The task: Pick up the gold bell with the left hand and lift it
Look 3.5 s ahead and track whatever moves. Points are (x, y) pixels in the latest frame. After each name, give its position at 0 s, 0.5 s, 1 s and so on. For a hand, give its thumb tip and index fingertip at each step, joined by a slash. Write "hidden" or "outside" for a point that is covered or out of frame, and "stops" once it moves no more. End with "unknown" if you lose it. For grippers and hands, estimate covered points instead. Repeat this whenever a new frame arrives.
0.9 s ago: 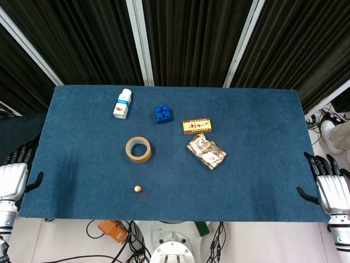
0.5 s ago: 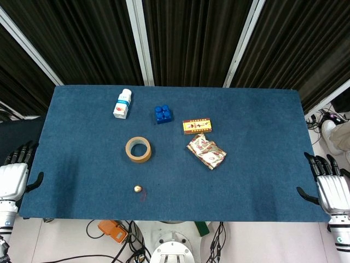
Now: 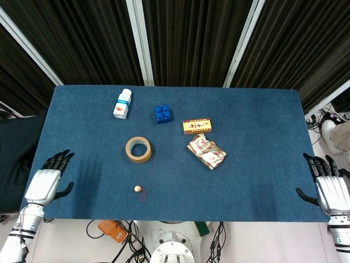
gold bell: (138, 189) (138, 189) (138, 189) (138, 189) (138, 189) (137, 189) (134, 187) (134, 177)
left robot hand: (73, 182)/(74, 153) (109, 196)/(117, 172) (121, 198)/(130, 178) (131, 197)/(138, 182) (135, 198)/(139, 185) (136, 194)/(139, 186) (135, 190)/(137, 184) (134, 181)/(138, 173)

